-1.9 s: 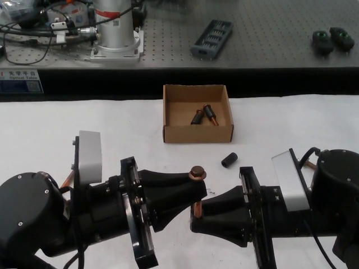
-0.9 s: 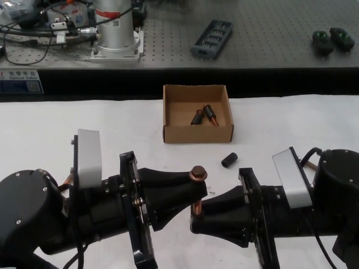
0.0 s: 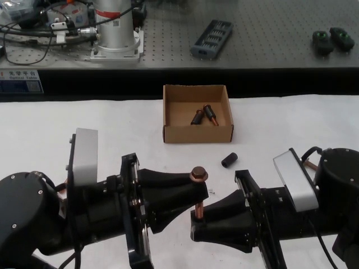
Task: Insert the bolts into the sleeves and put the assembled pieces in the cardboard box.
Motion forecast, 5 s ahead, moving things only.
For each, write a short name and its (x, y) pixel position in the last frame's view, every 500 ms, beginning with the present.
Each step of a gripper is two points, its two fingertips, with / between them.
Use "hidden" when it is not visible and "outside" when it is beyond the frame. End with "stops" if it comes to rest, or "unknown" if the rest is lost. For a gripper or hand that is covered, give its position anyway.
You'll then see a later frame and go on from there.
copper bolt: (199, 197) (200, 210) (201, 215) (200, 224) (198, 227) (198, 214) (213, 162) (231, 105) (234, 72) (217, 80) (204, 104)
black sleeve: (199, 227) (199, 223) (200, 224) (199, 225) (199, 222) (198, 210) (214, 158) (232, 100) (235, 67) (217, 75) (204, 100)
left gripper: (201, 180)/(207, 191) (205, 196)/(210, 208) (206, 200)/(211, 213) (202, 189)/(212, 216) (201, 180)/(215, 218) (175, 164)/(183, 182) (149, 150)/(154, 157) (125, 147)/(131, 152) (98, 148)/(104, 153) (85, 152)/(91, 156) (83, 154)/(89, 158)
right gripper: (192, 217)/(192, 234) (193, 213)/(194, 229) (194, 215)/(195, 231) (194, 215)/(195, 231) (193, 211)/(194, 228) (194, 199)/(193, 215) (212, 148)/(206, 161) (228, 92)/(224, 102) (230, 60)/(227, 68) (213, 70)/(211, 77) (202, 97)/(201, 104)

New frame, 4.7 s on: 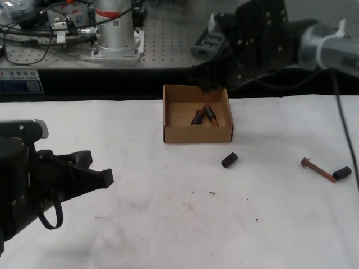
copper bolt: (207, 90) (204, 110) (203, 114) (182, 121) (177, 121) (173, 121) stops
black sleeve: (207, 86) (204, 106) (202, 110) (182, 118) (176, 119) (173, 119) stops
bolt with black sleeve: (211, 115) (211, 115) (213, 115) (219, 114) stops
left gripper: (85, 155)/(91, 159) (83, 154)/(88, 158) (83, 154)/(89, 158) (82, 154)/(88, 158) (82, 154)/(88, 158) (82, 152)/(87, 156) (68, 147)/(75, 152) (53, 109)/(61, 119) (63, 118)/(84, 128) (61, 143)/(85, 152) (53, 155)/(77, 164)
right gripper: (204, 82)/(203, 88) (201, 103)/(202, 109) (201, 98)/(208, 105) (207, 77)/(217, 85) (237, 70)/(246, 80) (259, 106)/(264, 117) (282, 171)/(265, 179) (283, 164)/(265, 171) (283, 164)/(265, 172) stops

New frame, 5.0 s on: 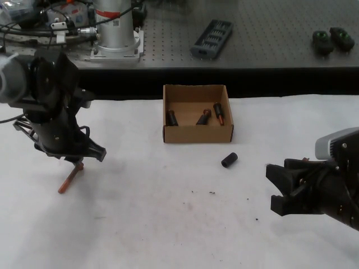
copper bolt: (71, 178) (71, 178) (72, 178) (95, 167) (105, 154) (97, 176) (83, 182) (83, 181) (85, 180) stops
left gripper: (53, 155)/(77, 164) (65, 168)/(81, 175) (71, 170)/(82, 175) (97, 158)/(105, 162) (106, 142)/(114, 146) (96, 155)/(104, 161) (83, 167)/(91, 172) (83, 165)/(92, 171) (84, 164)/(93, 170) (85, 162)/(94, 167) (86, 161)/(95, 167)
right gripper: (286, 163)/(267, 171) (286, 163)/(267, 171) (286, 163)/(268, 171) (288, 163)/(269, 171) (289, 163)/(271, 171) (292, 162)/(273, 170) (290, 148)/(276, 155) (254, 114)/(267, 122) (236, 132)/(257, 141) (220, 150)/(243, 159) (221, 161)/(232, 167)

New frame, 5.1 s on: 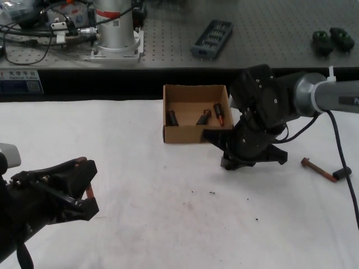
copper bolt: (86, 178) (86, 178) (87, 168) (87, 158) (94, 145) (124, 131) (165, 148) (176, 154) (176, 155) (183, 160) (185, 163)
black sleeve: (229, 161) (224, 174) (225, 175) (226, 176) (217, 180) (202, 172) (192, 177) (189, 182) (188, 184) (188, 188) (189, 188)
left gripper: (86, 161)/(95, 167) (86, 161)/(95, 167) (85, 150)/(95, 156) (84, 139)/(94, 146) (89, 125)/(101, 133) (119, 111)/(130, 120) (161, 128)/(172, 140) (172, 134)/(183, 146) (172, 134)/(183, 147) (181, 139)/(191, 151) (182, 143)/(191, 155)
right gripper: (223, 163)/(230, 168) (219, 174)/(224, 181) (221, 173)/(223, 183) (224, 173)/(222, 185) (216, 176)/(212, 189) (201, 167)/(197, 181) (190, 172)/(187, 185) (188, 177)/(185, 191) (188, 180)/(186, 194) (187, 183)/(186, 197) (188, 183)/(187, 198)

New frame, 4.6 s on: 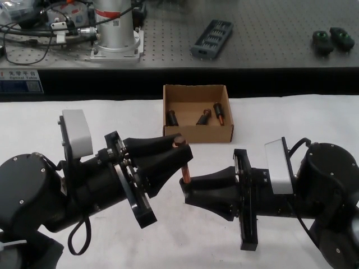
copper bolt: (183, 160) (185, 164) (186, 168) (188, 174) (192, 182) (192, 179) (193, 178) (195, 185) (199, 171) (210, 126) (222, 81)
black sleeve: (188, 188) (189, 188) (190, 189) (192, 189) (194, 187) (194, 184) (194, 180) (194, 181) (197, 167) (209, 122) (221, 77)
left gripper: (181, 139)/(191, 151) (182, 143)/(191, 156) (184, 148)/(192, 161) (185, 154)/(193, 167) (188, 163)/(196, 176) (187, 160)/(196, 173) (182, 153)/(194, 167) (170, 145)/(188, 164) (156, 142)/(174, 158) (150, 151)/(165, 163) (144, 159)/(157, 167)
right gripper: (187, 183)/(186, 197) (188, 184)/(187, 198) (189, 184)/(188, 199) (190, 184)/(190, 198) (192, 180)/(191, 195) (192, 178)/(191, 192) (192, 174)/(191, 188) (192, 175)/(191, 189) (195, 161)/(195, 175) (206, 117)/(205, 128) (217, 73)/(216, 82)

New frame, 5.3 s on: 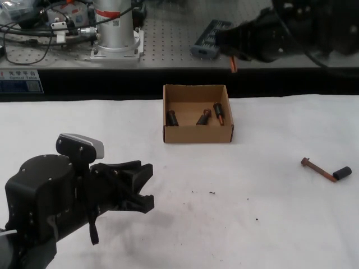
copper bolt: (173, 121) (173, 121) (174, 121) (179, 120) (186, 120) (189, 120) stops
black sleeve: (173, 119) (173, 119) (173, 119) (178, 119) (186, 118) (189, 118) stops
copper bolt: (229, 51) (219, 83) (211, 109) (211, 112) (212, 117) stops
black sleeve: (228, 47) (218, 79) (210, 105) (210, 109) (210, 115) stops
right gripper: (224, 43)/(223, 52) (215, 76)/(214, 84) (208, 103)/(208, 109) (205, 91)/(216, 99) (213, 44)/(222, 53) (263, 75)/(270, 83) (326, 139)/(331, 146) (344, 160)/(356, 166) (337, 158)/(358, 167) (328, 168)/(353, 179) (326, 173)/(349, 185)

